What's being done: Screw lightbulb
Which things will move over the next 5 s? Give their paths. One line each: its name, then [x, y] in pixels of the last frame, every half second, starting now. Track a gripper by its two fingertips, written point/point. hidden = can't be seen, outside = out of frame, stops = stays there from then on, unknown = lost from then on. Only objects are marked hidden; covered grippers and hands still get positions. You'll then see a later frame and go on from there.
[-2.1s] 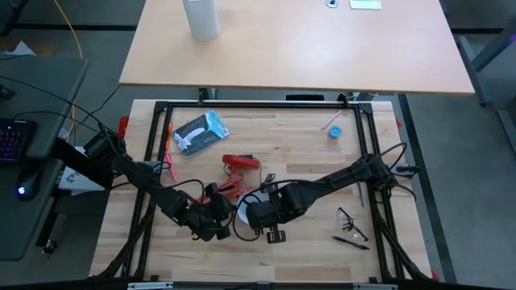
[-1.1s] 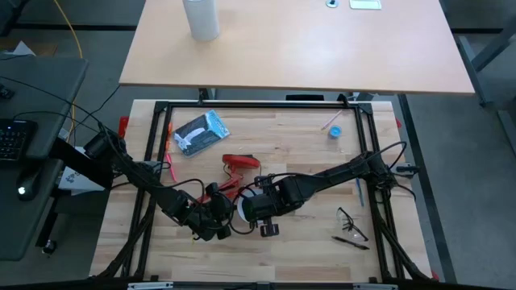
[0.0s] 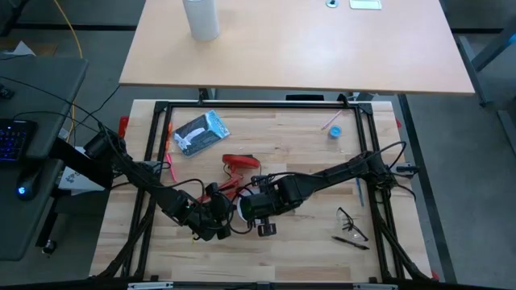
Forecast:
robot's left gripper: [238, 207]/[238, 207] [236, 206]/[236, 206] [228, 204]/[228, 204] [244, 212]/[244, 212] [247, 216]/[247, 216] [249, 214]/[249, 214] [247, 207]/[247, 207] [250, 193]/[250, 193] [249, 199]/[249, 199] [244, 218]/[244, 218] [254, 221]/[254, 221]
robot's right gripper: [252, 208]/[252, 208] [254, 205]/[254, 205] [264, 209]/[264, 209] [264, 207]/[264, 207] [286, 193]/[286, 193] [267, 205]/[267, 205] [264, 201]/[264, 201] [266, 215]/[266, 215] [266, 215]/[266, 215] [265, 195]/[265, 195] [260, 199]/[260, 199]

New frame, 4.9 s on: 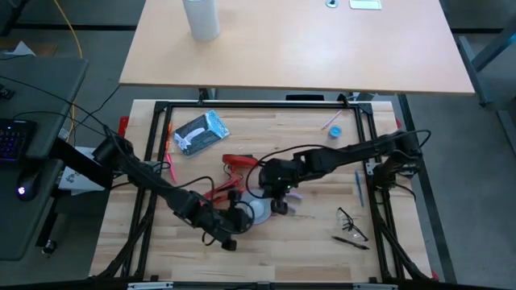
red desk lamp: [232, 190] [232, 190] [231, 188] [231, 187] [231, 185] [231, 183] [231, 183] [231, 183] [230, 182] [229, 178] [228, 175]
white light bulb: [255, 209] [255, 209] [253, 206] [253, 205] [252, 204] [252, 203] [252, 202] [252, 202] [252, 201] [251, 198] [249, 195]
robot's left gripper: [253, 221]/[253, 221] [254, 215]/[254, 216] [254, 212]/[254, 212] [254, 209]/[254, 209] [252, 204]/[252, 204] [250, 188]/[250, 188] [242, 181]/[242, 181] [250, 215]/[250, 215] [252, 206]/[252, 206] [249, 197]/[249, 197] [243, 172]/[243, 172]
robot's right gripper: [262, 197]/[262, 197] [257, 198]/[257, 198] [256, 193]/[256, 193] [256, 196]/[256, 196] [259, 199]/[259, 199] [261, 209]/[261, 209] [261, 190]/[261, 190] [255, 187]/[255, 187] [254, 192]/[254, 192] [256, 194]/[256, 194] [257, 198]/[257, 198]

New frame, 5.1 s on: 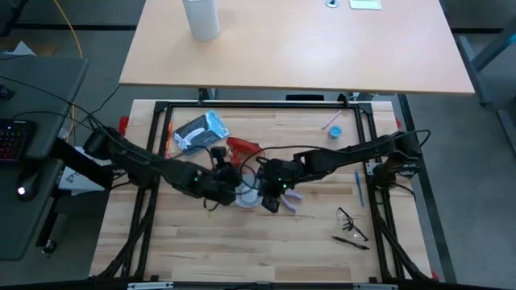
robot's left gripper: [240, 167]/[240, 167] [237, 193]/[237, 193] [247, 203]/[247, 203] [250, 192]/[250, 192] [246, 182]/[246, 182] [235, 156]/[235, 156] [223, 166]/[223, 166] [223, 169]/[223, 169] [223, 169]/[223, 169] [225, 172]/[225, 172] [240, 198]/[240, 198]
robot's right gripper: [258, 195]/[258, 195] [256, 180]/[256, 180] [252, 183]/[252, 183] [252, 182]/[252, 182] [254, 186]/[254, 186] [256, 181]/[256, 181] [268, 188]/[268, 188] [266, 191]/[266, 191] [264, 196]/[264, 193] [255, 207]/[255, 189] [267, 191]/[268, 189]

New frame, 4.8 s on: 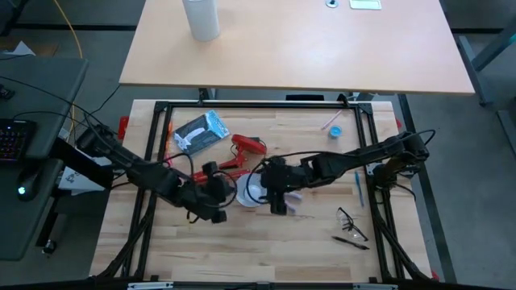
robot's left gripper: [235, 188]/[235, 188] [249, 207]/[249, 207] [247, 199]/[247, 199] [247, 176]/[247, 176] [253, 183]/[253, 183] [253, 181]/[253, 181] [252, 180]/[252, 180] [251, 188]/[251, 188] [247, 201]/[247, 201] [245, 194]/[245, 194] [252, 183]/[252, 183]
robot's right gripper: [258, 198]/[258, 182] [261, 189]/[261, 189] [260, 189]/[260, 189] [255, 205]/[255, 205] [251, 203]/[251, 203] [250, 201]/[250, 201] [250, 202]/[250, 202] [253, 202]/[253, 202] [261, 188]/[261, 188] [265, 178]/[265, 178] [252, 214]/[252, 214]

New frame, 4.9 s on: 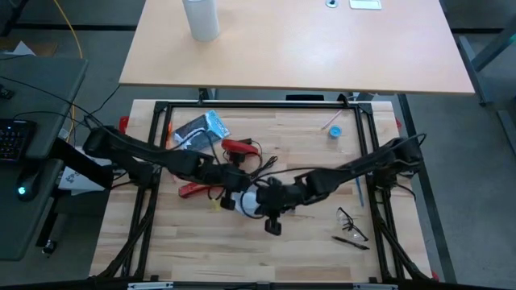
red desk lamp: [228, 178] [228, 179] [228, 179] [227, 176] [227, 175] [227, 175] [227, 175] [225, 176] [219, 180] [215, 182] [215, 182]
white light bulb: [250, 201] [251, 201] [252, 201] [250, 195] [251, 195] [251, 195] [251, 196] [251, 196] [247, 194] stops
black power cord: [264, 163] [264, 163] [264, 163] [263, 161] [262, 161] [262, 161] [262, 161] [260, 162] [247, 160] [239, 160] [239, 160]
robot's left gripper: [251, 183]/[251, 183] [249, 186]/[249, 186] [248, 195]/[248, 195] [243, 213]/[243, 213] [244, 186]/[244, 186] [252, 181]/[252, 181] [251, 186]/[251, 186] [247, 194]/[247, 194] [242, 206]/[242, 206] [240, 190]/[240, 190] [249, 175]/[249, 175]
robot's right gripper: [255, 212]/[255, 212] [247, 212]/[247, 212] [254, 210]/[254, 210] [260, 184]/[260, 184] [261, 195]/[261, 195] [249, 206]/[249, 206] [251, 203]/[251, 203] [253, 199]/[253, 199] [255, 177]/[255, 177] [257, 170]/[257, 169] [245, 206]/[245, 206]

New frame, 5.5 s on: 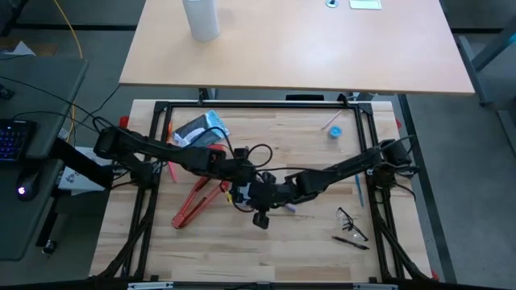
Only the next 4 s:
red desk lamp: [215, 182] [215, 182] [215, 189] [214, 197] [214, 198] [214, 198] [214, 200] [217, 193] [223, 185]
white light bulb: [247, 190] [247, 190] [247, 182] [247, 174] [248, 172] [248, 172] [249, 174] hidden hidden
black power cord: [239, 160] [238, 160] [225, 161] [211, 162] [211, 164] [211, 164] [212, 164] [216, 164] [218, 163]
robot's left gripper: [253, 180]/[253, 180] [248, 186]/[248, 186] [238, 190]/[238, 190] [231, 198]/[231, 198] [220, 202]/[220, 202] [199, 213]/[199, 213] [192, 222]/[192, 222] [199, 205]/[199, 205] [207, 198]/[207, 198]
robot's right gripper: [246, 201]/[246, 201] [252, 193]/[252, 193] [253, 184]/[253, 184] [256, 157]/[256, 157] [247, 174]/[247, 164] [244, 178]/[245, 161] [246, 182]/[245, 166] [251, 183]/[250, 170] [258, 177]/[257, 163]

